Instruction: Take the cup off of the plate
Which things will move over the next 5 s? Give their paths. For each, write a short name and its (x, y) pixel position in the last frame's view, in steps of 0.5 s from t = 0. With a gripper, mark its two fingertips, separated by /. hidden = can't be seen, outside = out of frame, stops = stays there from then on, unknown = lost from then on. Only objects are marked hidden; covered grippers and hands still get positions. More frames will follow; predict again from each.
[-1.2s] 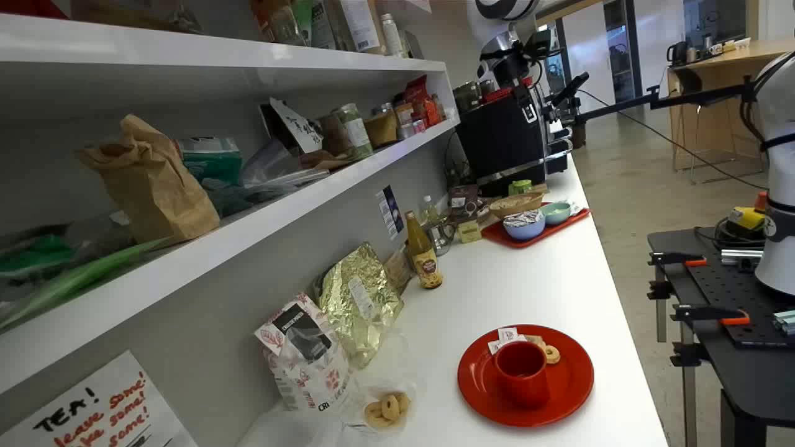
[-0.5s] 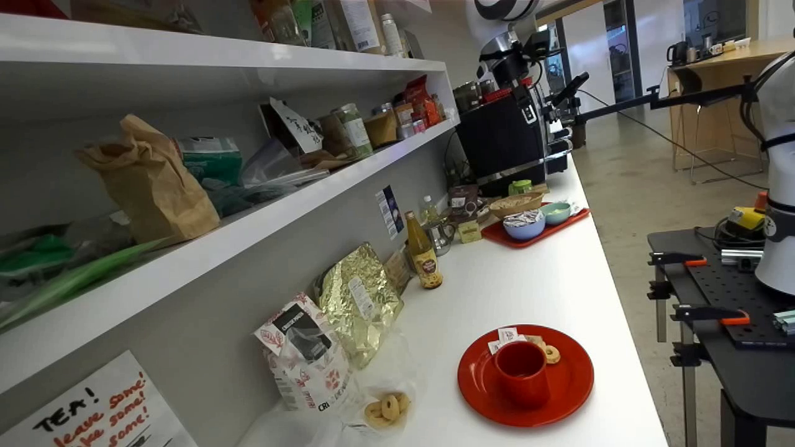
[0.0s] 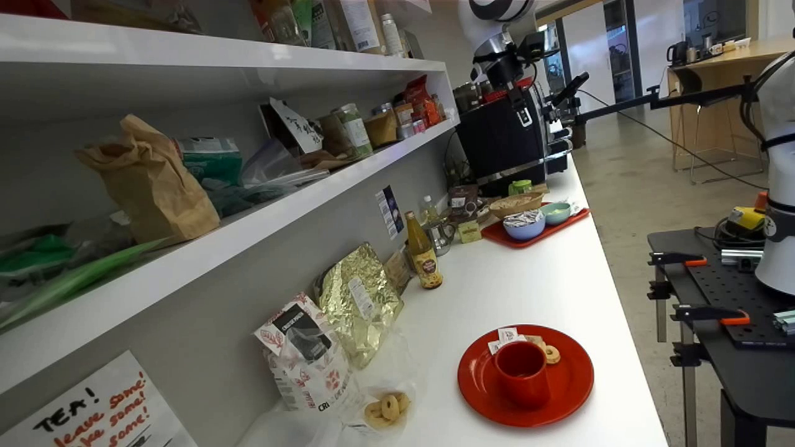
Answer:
gripper: (530, 128)/(529, 126) (521, 136)/(522, 135) (494, 146)/(486, 151) (486, 157)/(478, 169) (474, 174)/(468, 192) (455, 183)/(448, 200) (473, 224)/(478, 248) (507, 249)/(527, 276) (500, 255)/(518, 283) (478, 264)/(487, 290) (498, 298)/(513, 328)

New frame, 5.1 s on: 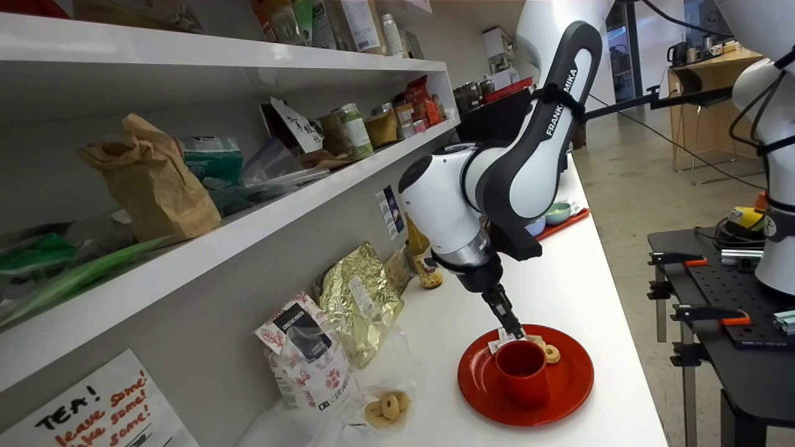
red cup: (522, 374) (522, 374) (522, 374) (522, 374) (522, 374) (520, 374) (513, 381) (494, 404) (487, 418) hidden hidden
red plate: (525, 375) (525, 375) (525, 375) (525, 375) (525, 375) (525, 375) (525, 380) (523, 395) stops
ring-shaped cookie: (549, 354) (549, 354) (549, 354) (549, 354) (549, 354) (549, 354) (549, 359) (550, 376) (550, 376) hidden hidden
sugar packets: (513, 343) (513, 343) (513, 343) (513, 343) (513, 343) (513, 343) (513, 347) (514, 361) (514, 361) hidden hidden
gripper: (501, 303)/(517, 333) (503, 305)/(519, 336) (499, 307)/(513, 338) (504, 316)/(520, 346) (511, 332)/(525, 356) (513, 343)/(516, 348) (508, 355)/(510, 358) (485, 374)/(487, 378) (482, 391)/(484, 395) outside outside

